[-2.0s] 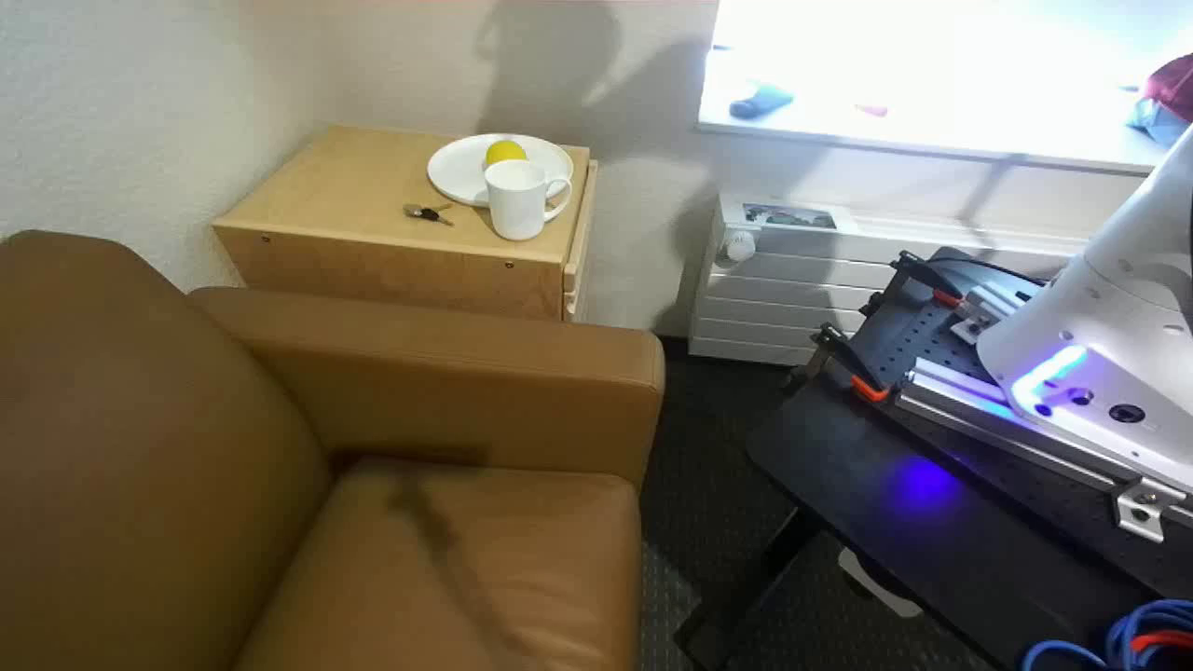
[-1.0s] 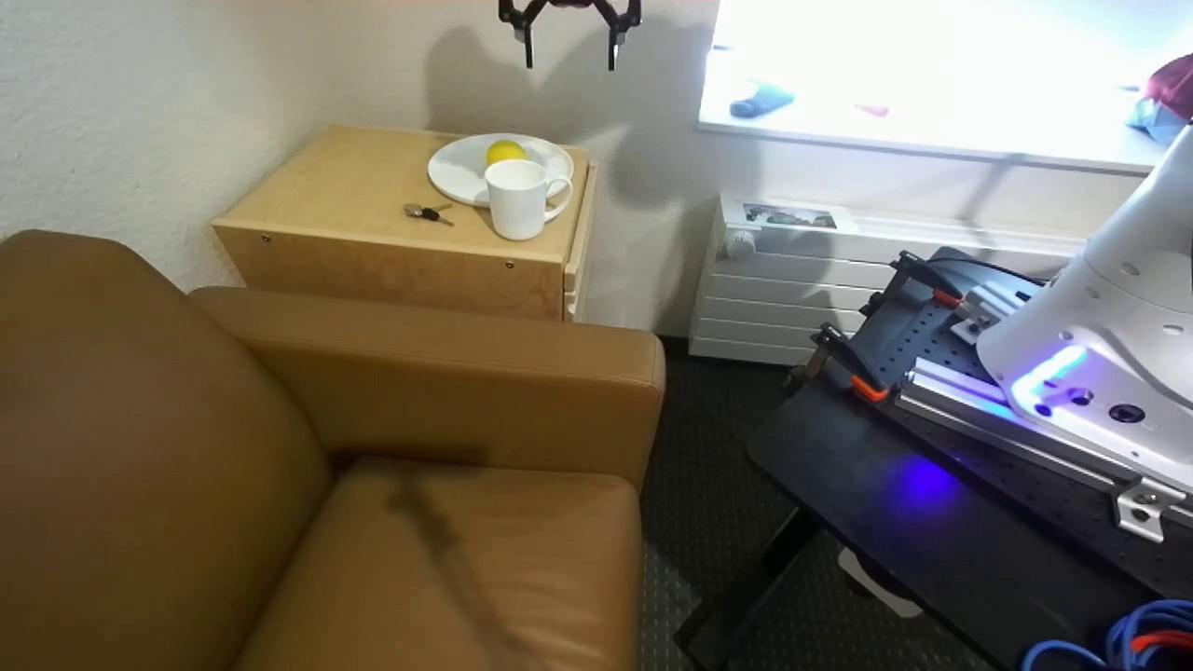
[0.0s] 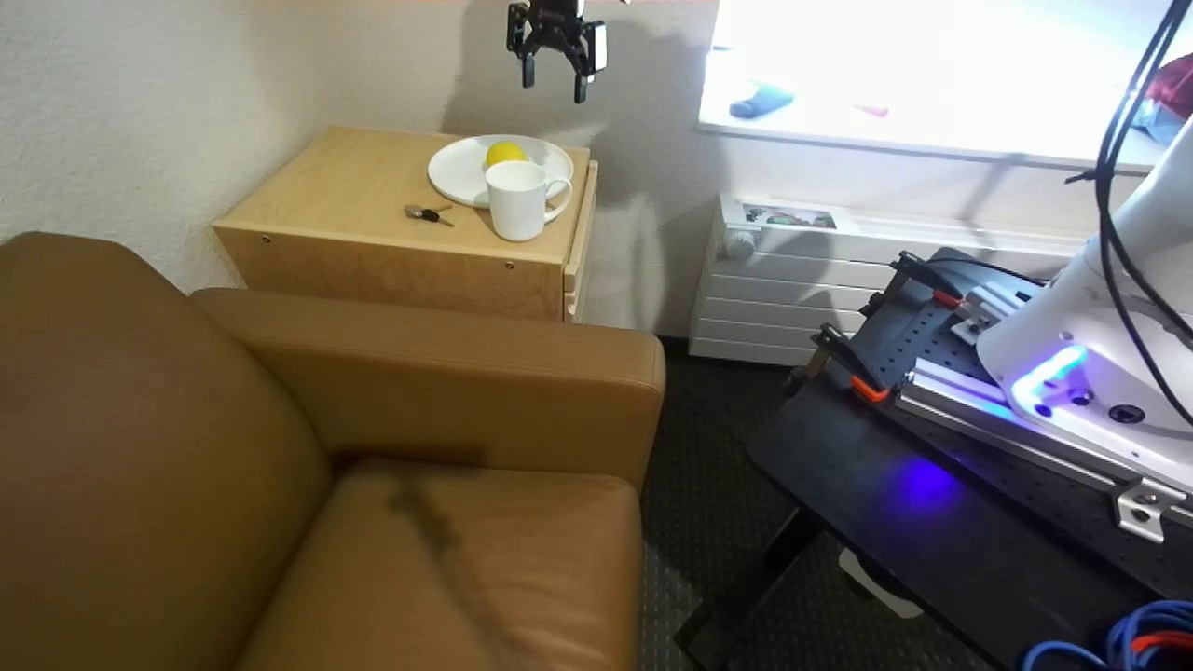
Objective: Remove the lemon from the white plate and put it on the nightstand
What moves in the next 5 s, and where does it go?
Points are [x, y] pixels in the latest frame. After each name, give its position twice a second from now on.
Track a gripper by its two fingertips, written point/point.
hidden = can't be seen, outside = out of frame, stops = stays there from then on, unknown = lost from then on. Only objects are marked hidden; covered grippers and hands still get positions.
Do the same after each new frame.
gripper: [577, 99]/[529, 85] [554, 101]/[511, 84] [527, 141]/[495, 117] [527, 152]/[500, 127] [528, 164]/[502, 140] [523, 161]/[500, 140] [517, 156]/[501, 141] [507, 145]/[505, 143] [514, 152]/[502, 139] [525, 160]/[499, 136] [527, 165]/[501, 141]

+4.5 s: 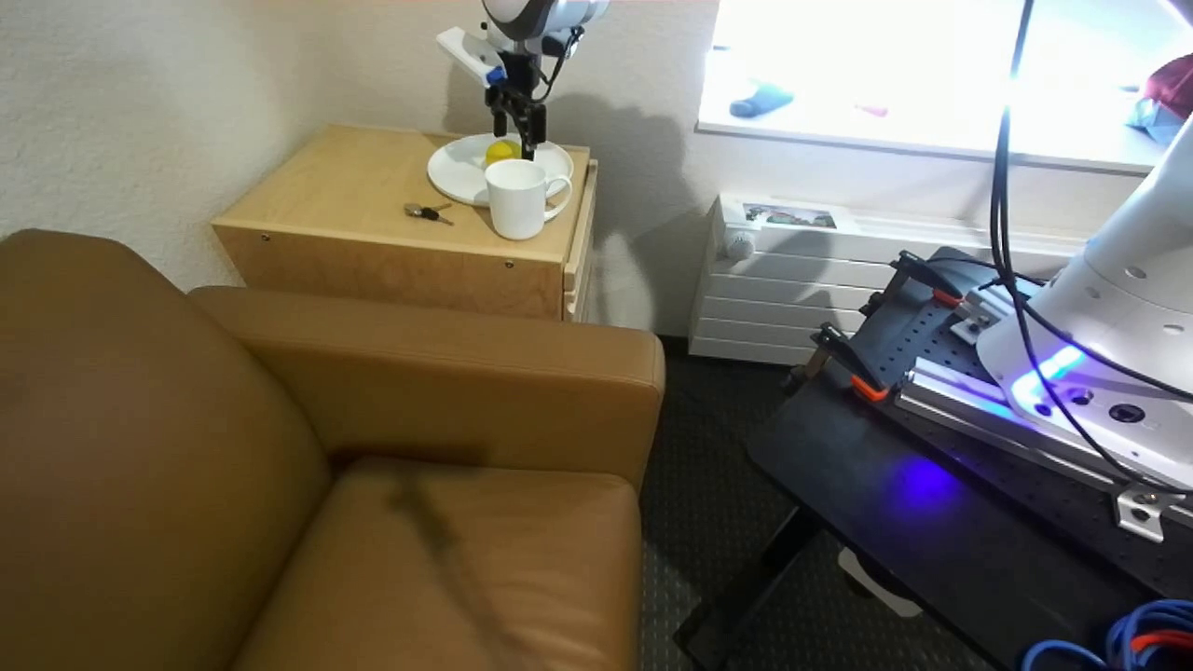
yellow lemon: [505, 158] [505, 158] [505, 158] [505, 155] [505, 155] [508, 155] [505, 151] [482, 136] [434, 112] [409, 104] [405, 140]
gripper: [526, 161]/[499, 137] [527, 164]/[501, 141] [525, 164]/[501, 140] [522, 166]/[501, 139] [523, 166]/[502, 140] [522, 161]/[506, 141] [520, 159]/[507, 142] [498, 128]/[481, 110] [450, 81]/[419, 61] [426, 109]/[388, 92] [434, 137]/[399, 121]

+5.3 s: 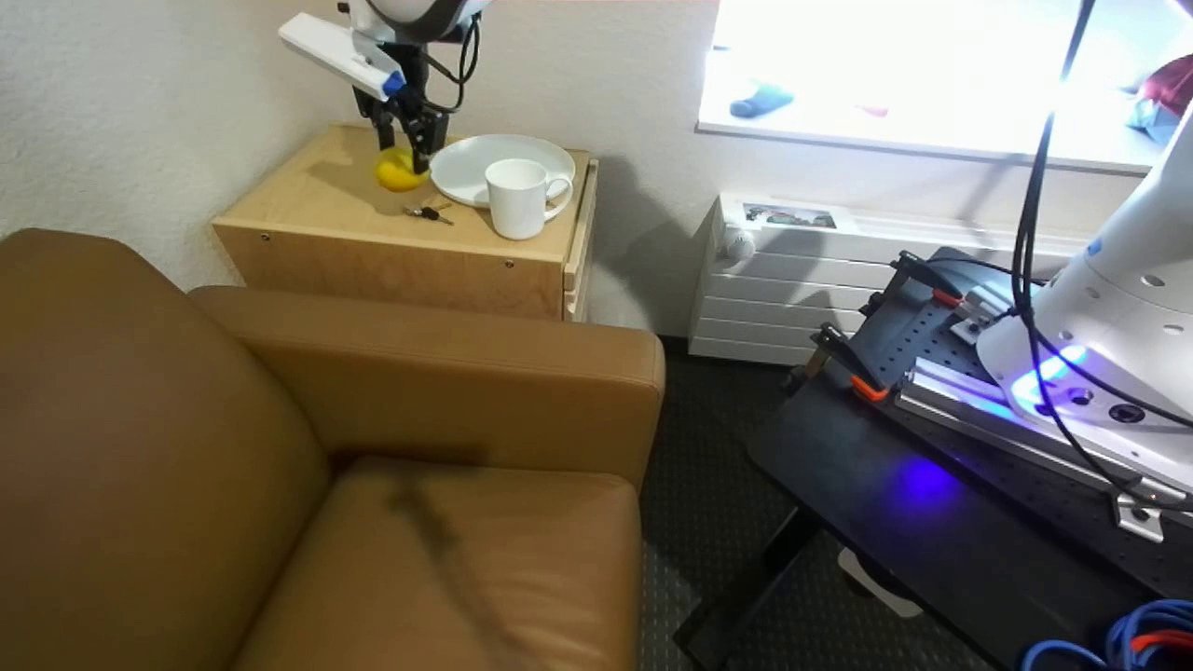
yellow lemon: [401, 170] [397, 170] [392, 171] [400, 170] [432, 165] [463, 160] [503, 154] [544, 153] stops
gripper: [417, 169]/[386, 151] [395, 168]/[373, 144] [397, 176]/[385, 151] [404, 177]/[395, 151] [424, 180]/[425, 155] [423, 163]/[427, 134] [399, 167]/[400, 133] [458, 117]/[469, 79] [510, 133]/[525, 106] [523, 135]/[543, 118] [541, 160]/[561, 143]

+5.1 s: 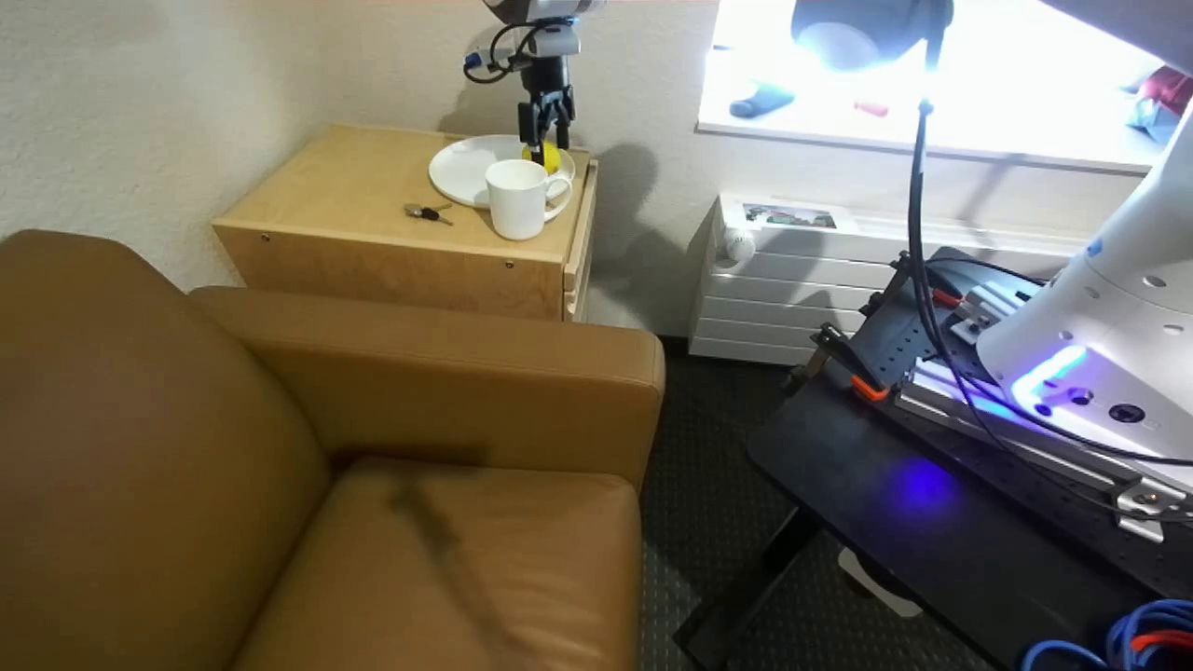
yellow lemon: [541, 160] [541, 160] [542, 160] [539, 156] [529, 143] [519, 129] [481, 107] [405, 104] [396, 152] [427, 195] [443, 209]
gripper: [540, 166]/[561, 148] [536, 175]/[558, 157] [538, 168]/[560, 147] [532, 171]/[552, 149] [530, 170]/[545, 153] [525, 160]/[539, 143] [489, 112]/[498, 92] [396, 103]/[393, 75] [402, 164]/[391, 138] [441, 207]/[430, 183] [451, 216]/[441, 191]

